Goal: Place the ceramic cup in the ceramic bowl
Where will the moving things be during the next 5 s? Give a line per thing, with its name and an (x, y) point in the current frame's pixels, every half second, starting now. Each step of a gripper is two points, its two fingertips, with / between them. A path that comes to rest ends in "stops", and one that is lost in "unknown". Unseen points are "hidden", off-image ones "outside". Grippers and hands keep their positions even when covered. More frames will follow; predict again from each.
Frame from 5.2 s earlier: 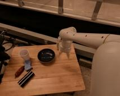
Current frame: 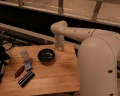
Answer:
robot's right gripper: (54, 52)/(65, 52) (51, 51)/(61, 52) (45, 50)/(55, 51) (38, 52)/(49, 52) (38, 50)/(49, 50) (36, 50)/(47, 49) (33, 50)/(44, 48) (31, 50)/(42, 48) (29, 51)/(40, 49) (29, 51)/(40, 49) (27, 49)/(38, 48)

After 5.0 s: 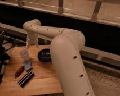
translucent white cup: (25, 55) (24, 55) (24, 55) (23, 56) (22, 56) (22, 56) (21, 56) (21, 57) (20, 57) (20, 57) (19, 57)
robot's right gripper: (27, 49)/(38, 48) (26, 50)/(36, 48) (23, 50)/(34, 48) (23, 51)/(34, 49) (23, 51)/(34, 49) (23, 54)/(33, 52) (24, 54)/(31, 52) (27, 55)/(29, 54) (25, 54)/(28, 54) (23, 54)/(25, 53) (21, 54)/(24, 54)

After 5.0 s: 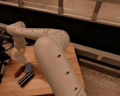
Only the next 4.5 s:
translucent white cup: (19, 57) (22, 56) (24, 55) (26, 54) (29, 53) (31, 52) (33, 51) (36, 50) (38, 49) (40, 48)
robot's right gripper: (21, 54)/(24, 54) (28, 46)/(31, 46) (29, 45)/(32, 45) (33, 48)/(36, 47) (34, 46)/(37, 46) (39, 45)/(42, 45) (42, 49)/(45, 50) (43, 52)/(46, 52) (42, 52)/(45, 52) (43, 47)/(47, 48)

